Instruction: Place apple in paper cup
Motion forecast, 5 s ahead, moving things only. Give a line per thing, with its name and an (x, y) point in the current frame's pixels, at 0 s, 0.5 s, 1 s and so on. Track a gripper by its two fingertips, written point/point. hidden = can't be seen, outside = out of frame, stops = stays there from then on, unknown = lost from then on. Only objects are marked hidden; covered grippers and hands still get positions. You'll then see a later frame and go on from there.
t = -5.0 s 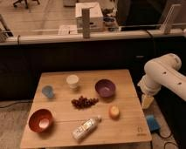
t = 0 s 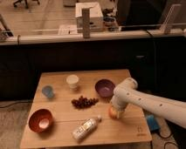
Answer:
red-yellow apple: (114, 112) (111, 109) (107, 107) (104, 104) (101, 101) (97, 99) (94, 96) (91, 93) (87, 91) (84, 88) (81, 85)
robot's right gripper: (118, 117)/(110, 105) (117, 115)/(112, 108) (116, 111)/(114, 107) (115, 107)/(114, 105) (114, 103)/(112, 100) (109, 97)/(108, 95) (104, 89)/(103, 87) (99, 85)/(98, 84) (94, 87)/(89, 80) (91, 89)/(79, 75) (84, 84)/(77, 77)

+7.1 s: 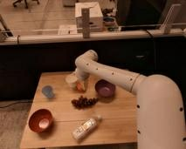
red-yellow apple: (81, 86) (81, 86) (81, 86) (82, 86) (81, 86) (81, 86) (81, 86) (81, 86) (81, 83) (80, 80) (78, 77)
robot's right gripper: (84, 89)/(72, 76) (83, 90)/(77, 74) (84, 93)/(81, 76) (83, 93)/(81, 77) (83, 93)/(81, 77) (81, 91)/(79, 80) (80, 89)/(79, 82) (81, 88)/(80, 83) (81, 85)/(80, 80) (80, 82)/(79, 77) (79, 79)/(78, 74)

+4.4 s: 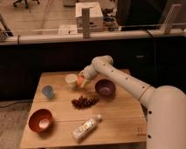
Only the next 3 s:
red-yellow apple: (81, 81) (79, 78) (77, 75) (75, 73) (73, 72) (72, 72) (71, 72)
robot's right gripper: (80, 83)/(79, 77) (80, 80)/(78, 74) (76, 77)/(75, 71) (73, 74)/(71, 69) (73, 75)/(70, 68) (72, 76)/(69, 68) (74, 80)/(68, 65)

